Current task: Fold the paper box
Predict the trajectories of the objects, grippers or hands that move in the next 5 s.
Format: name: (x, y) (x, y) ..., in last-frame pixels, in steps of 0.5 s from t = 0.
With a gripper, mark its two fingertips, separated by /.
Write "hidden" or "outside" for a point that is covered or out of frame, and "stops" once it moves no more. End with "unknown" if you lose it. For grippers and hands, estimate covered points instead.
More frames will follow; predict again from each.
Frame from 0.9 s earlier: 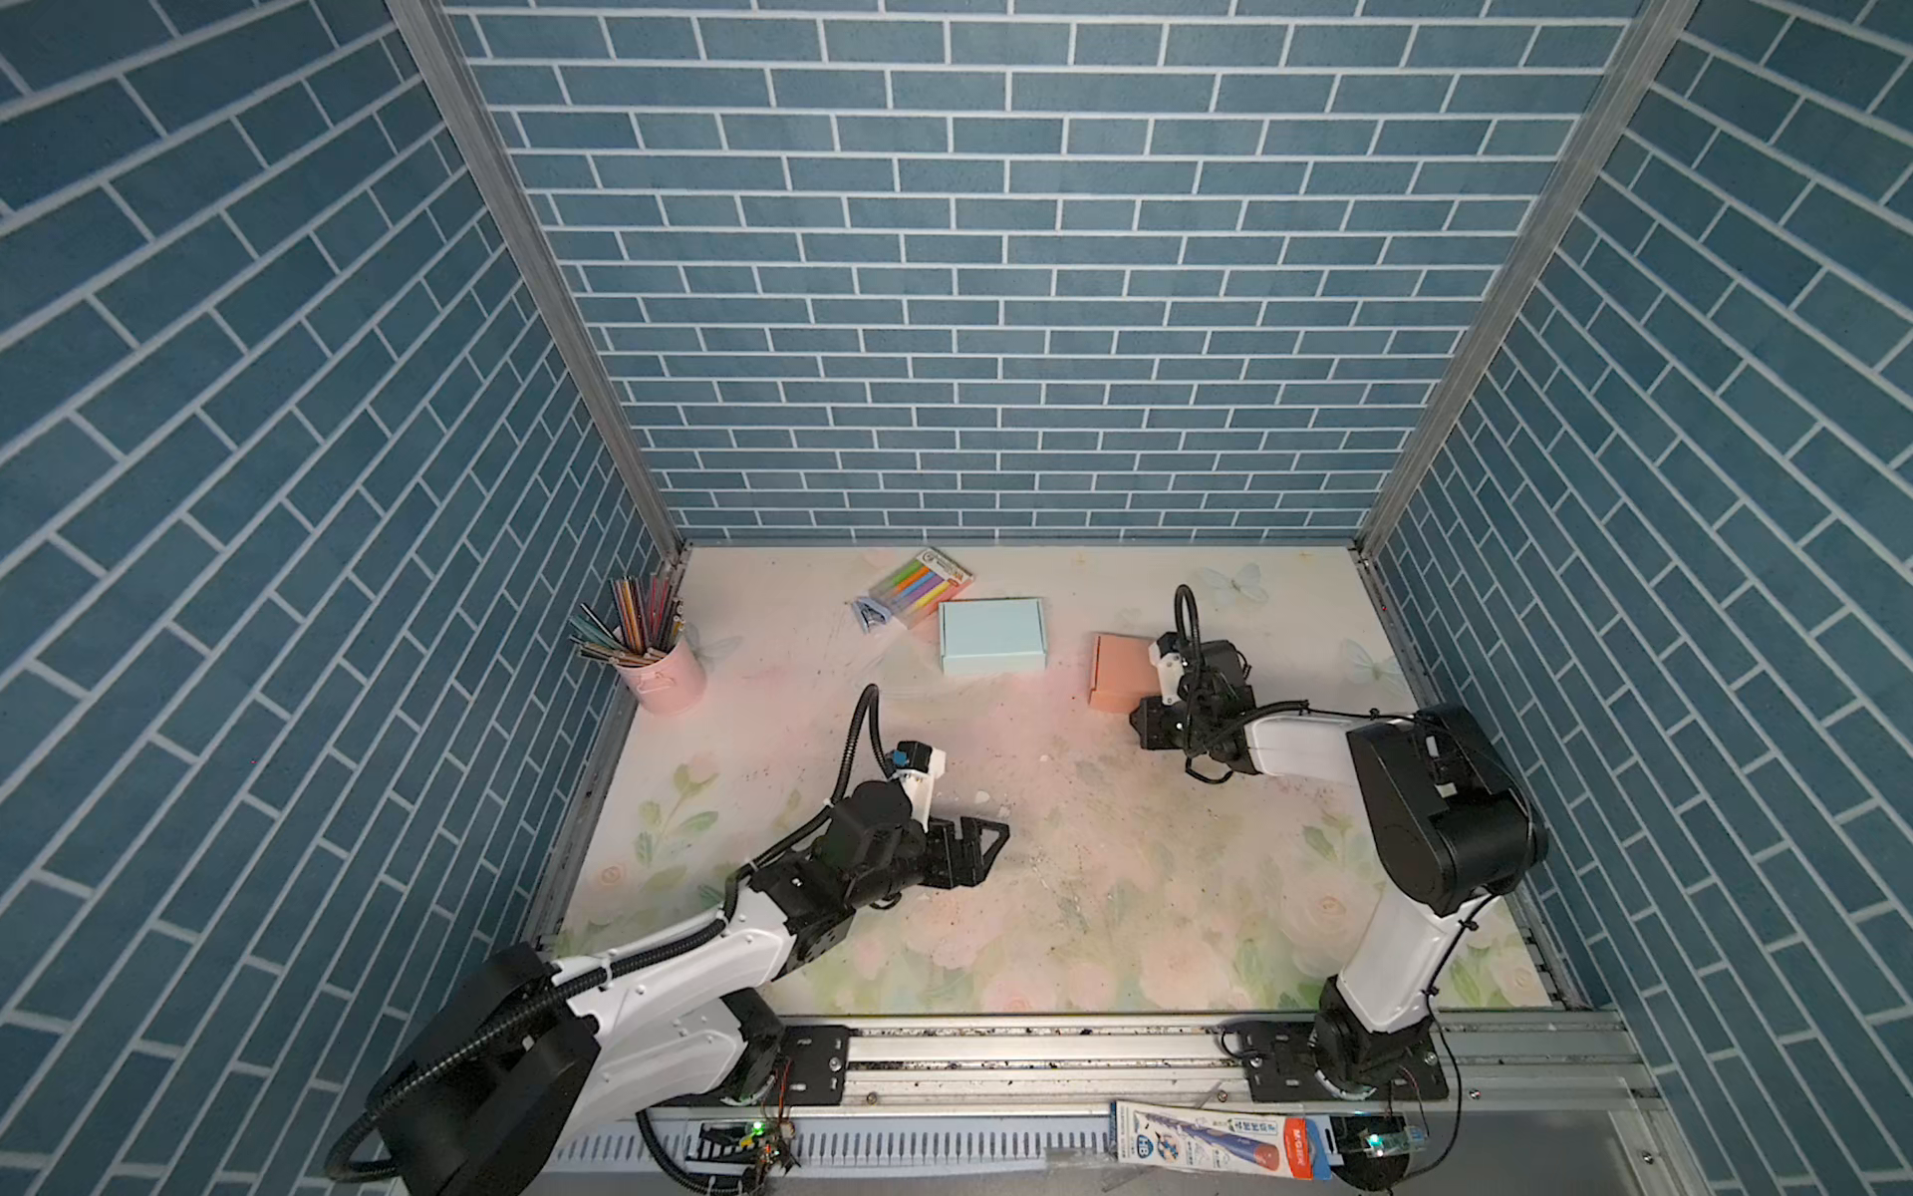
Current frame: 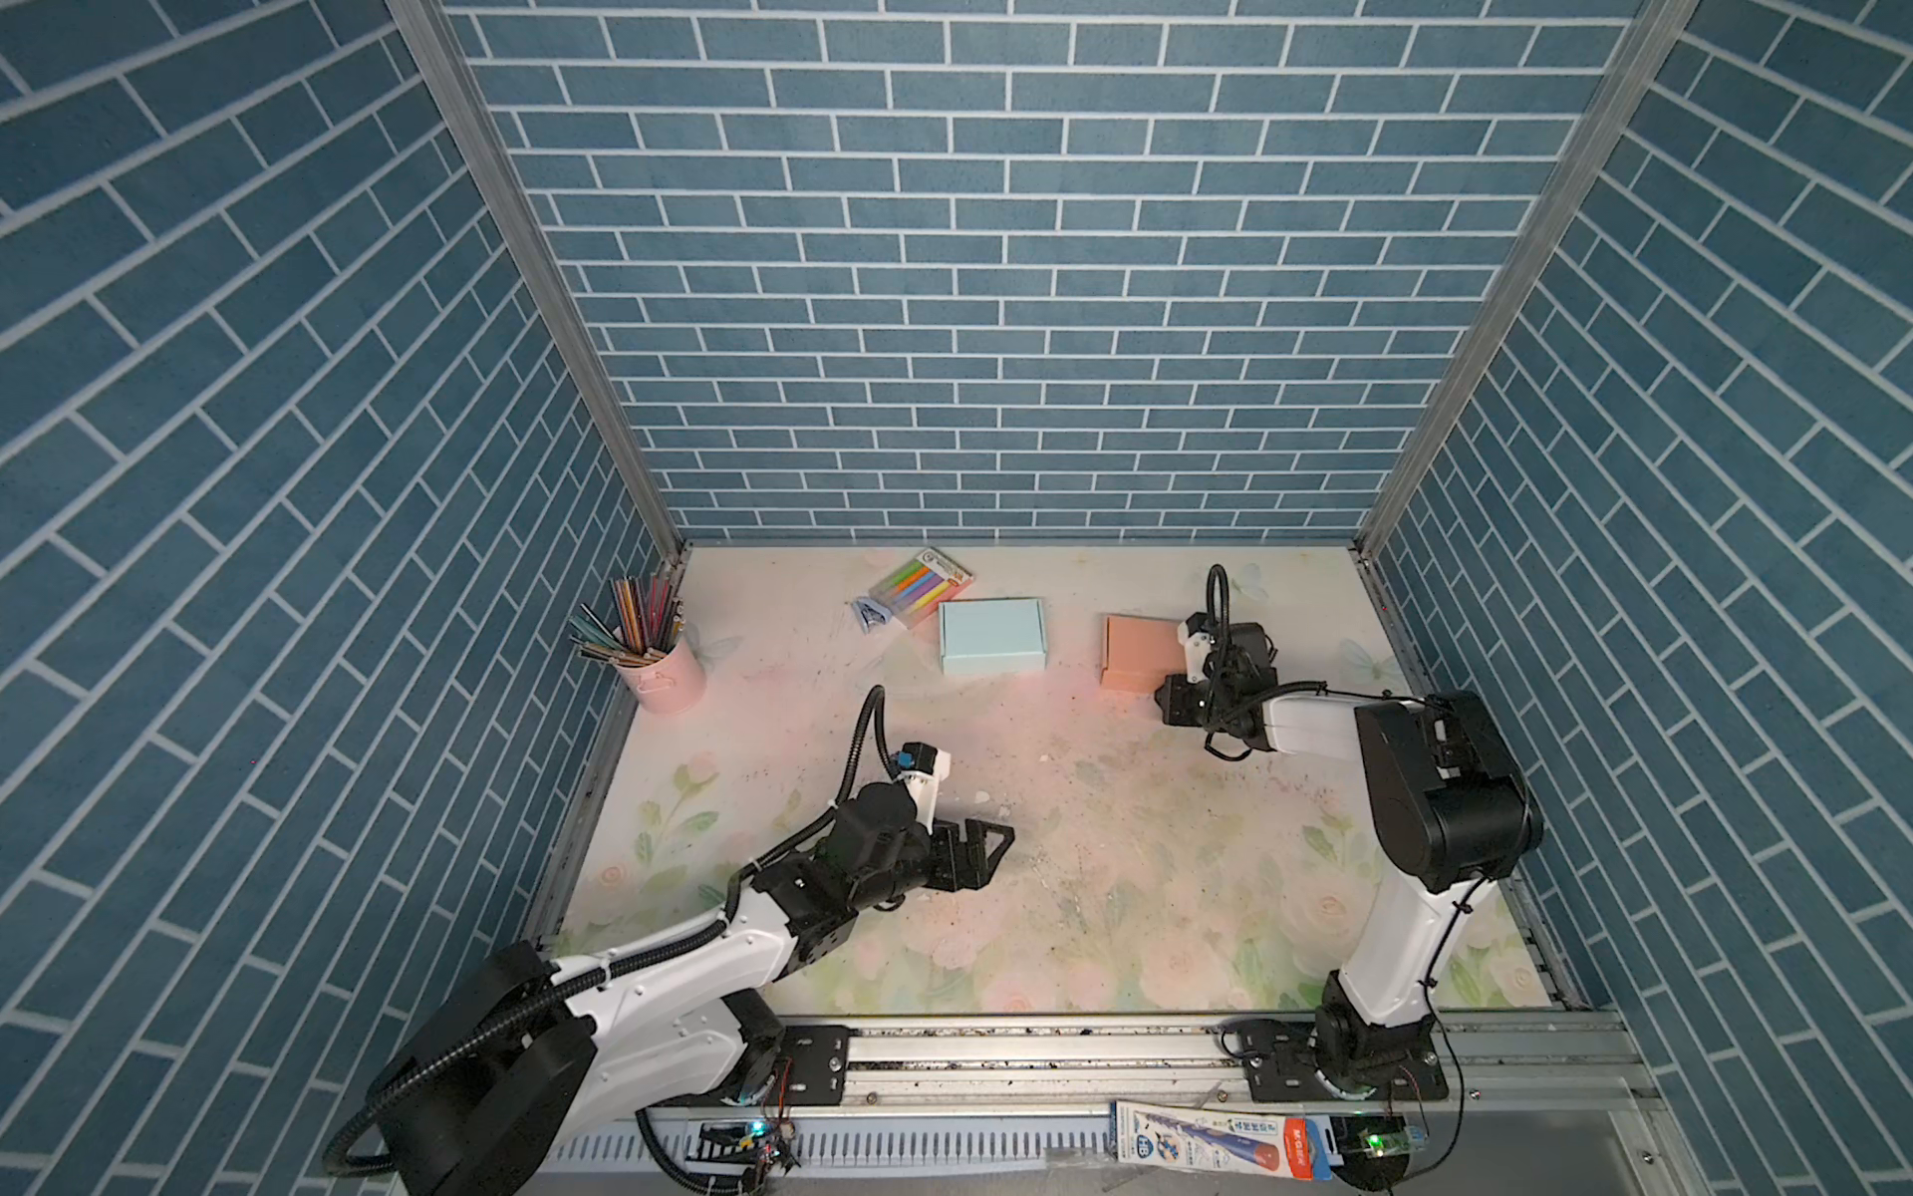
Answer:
robot's left gripper: (961, 829)/(1012, 835) (965, 825)/(1016, 831) (967, 828)/(1018, 833) (966, 827)/(1018, 832) (961, 828)/(1014, 833) (931, 808)/(991, 815) (837, 751)/(906, 748) (757, 745)/(828, 726) (732, 751)/(805, 733) (728, 770)/(801, 759) (727, 753)/(798, 741)
robot's right gripper: (1156, 695)/(1168, 696) (1155, 687)/(1166, 688) (1154, 677)/(1165, 678) (1144, 669)/(1155, 670) (1146, 681)/(1160, 682) (1172, 693)/(1211, 691) (1220, 708)/(1292, 706) (1266, 718)/(1346, 729) (1264, 750)/(1345, 753) (1262, 761)/(1342, 765) (1276, 742)/(1356, 752)

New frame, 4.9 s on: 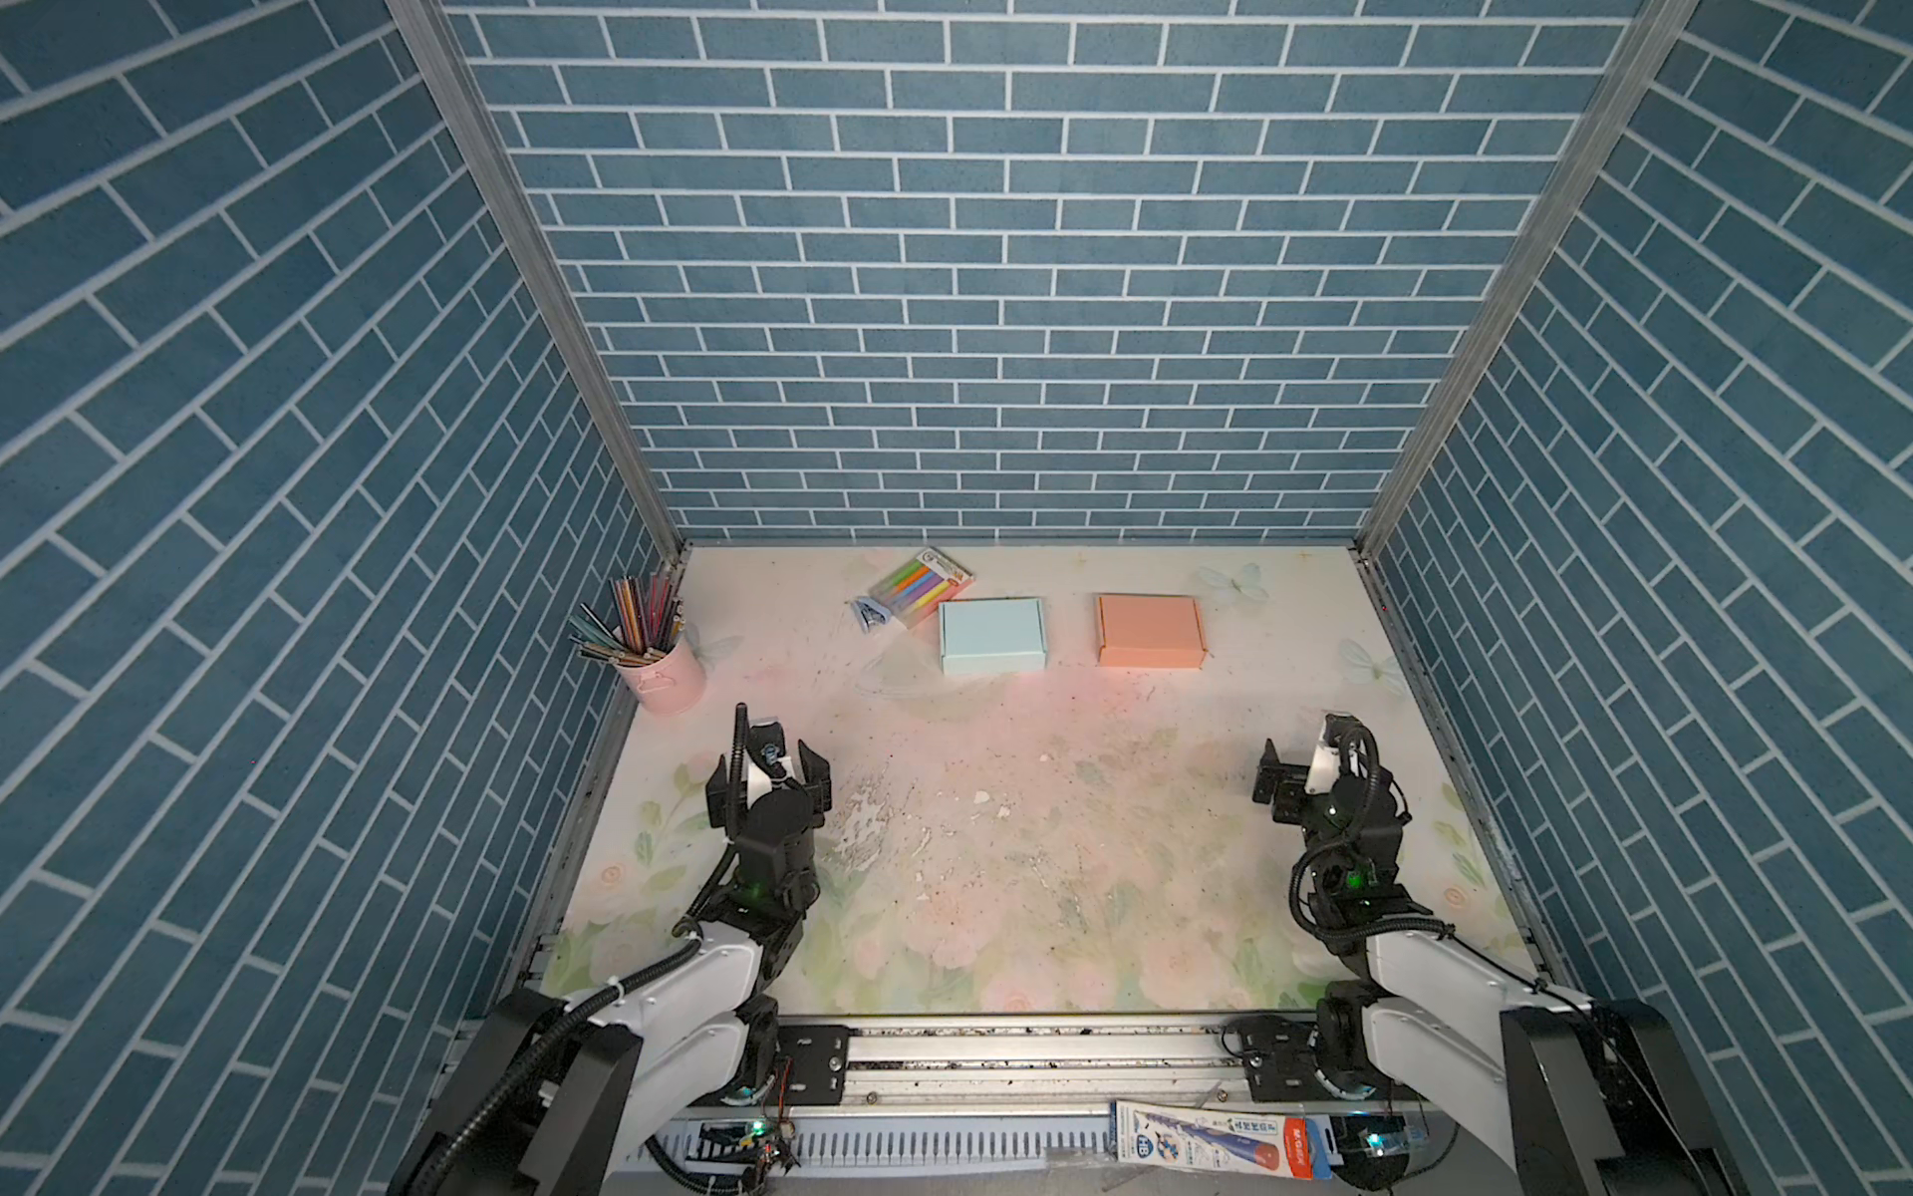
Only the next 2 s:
robot's left gripper: (726, 757)/(798, 745) (726, 733)/(797, 721) (730, 717)/(798, 705) stops
robot's right gripper: (1272, 744)/(1352, 753) (1290, 721)/(1369, 736) (1292, 712)/(1369, 727) (1291, 696)/(1368, 711) (1291, 696)/(1368, 712)

